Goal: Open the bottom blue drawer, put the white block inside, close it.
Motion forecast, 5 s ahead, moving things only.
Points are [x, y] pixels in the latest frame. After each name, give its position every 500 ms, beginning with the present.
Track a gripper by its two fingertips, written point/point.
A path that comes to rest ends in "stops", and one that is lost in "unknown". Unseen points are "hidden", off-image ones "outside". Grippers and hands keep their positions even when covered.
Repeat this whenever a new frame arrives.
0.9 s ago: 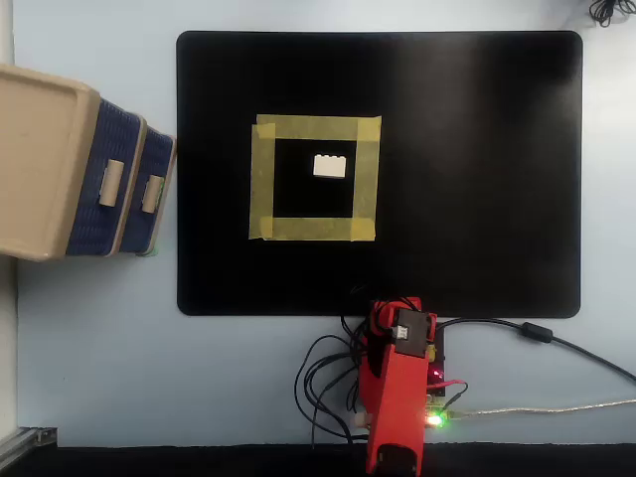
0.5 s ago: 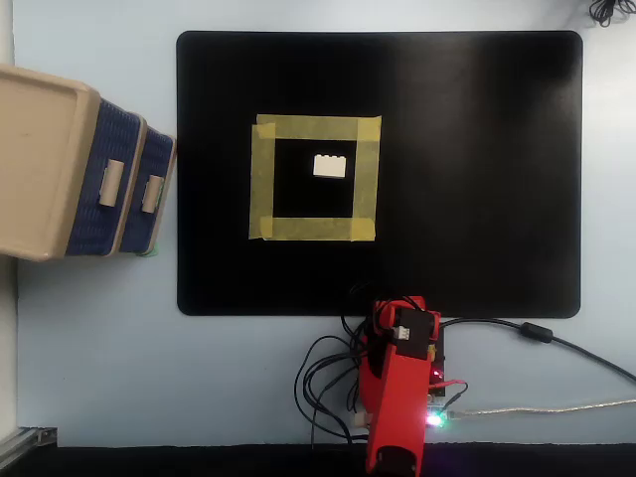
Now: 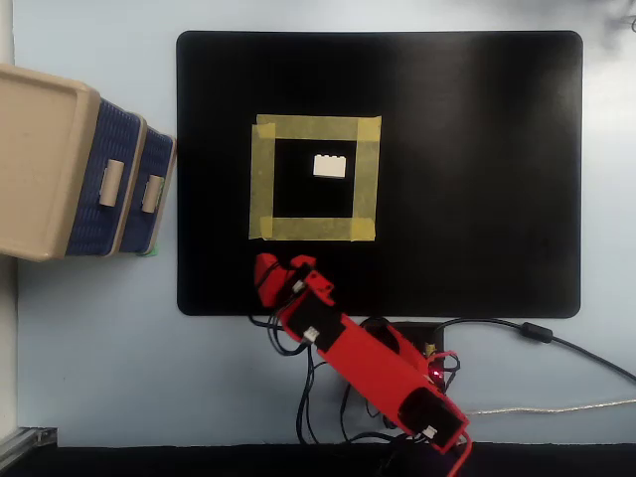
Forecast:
blue drawer with beige handle: [97, 178] [97, 178] [134, 189] [170, 201] [185, 206] stops
red robot gripper: [263, 256]/[296, 260] [166, 204]/[188, 201] [196, 212]/[215, 211] [226, 220]/[242, 221] [261, 237]/[274, 240] [289, 181]/[321, 186] [326, 160]/[353, 164] [334, 158]/[345, 177] [324, 158]/[329, 180] [325, 156]/[328, 177] [229, 183]/[243, 200]

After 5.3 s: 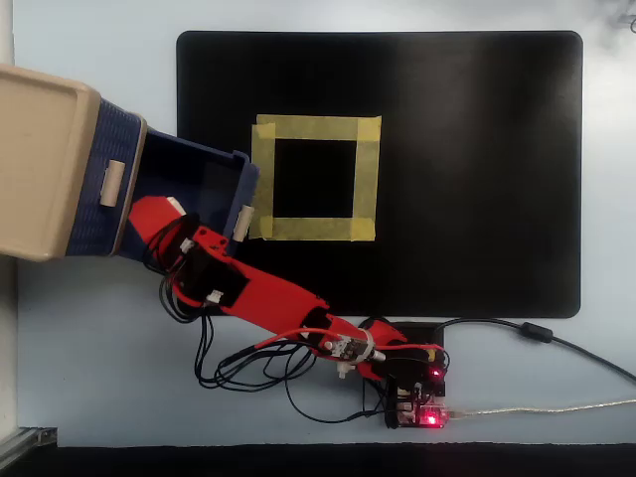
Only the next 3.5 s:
white block: [170, 212] [200, 197] [208, 202] [208, 202] hidden hidden hidden hidden
blue drawer with beige handle: [185, 206] [185, 206] [185, 206] [158, 197] [109, 181] [97, 178] stops
red robot gripper: [156, 204]/[178, 219] [186, 188]/[208, 206] [220, 217]/[247, 232] [227, 214]/[239, 225] [165, 196]/[178, 206] [225, 223]/[237, 231] [416, 254]/[425, 259] [406, 296]/[414, 298]

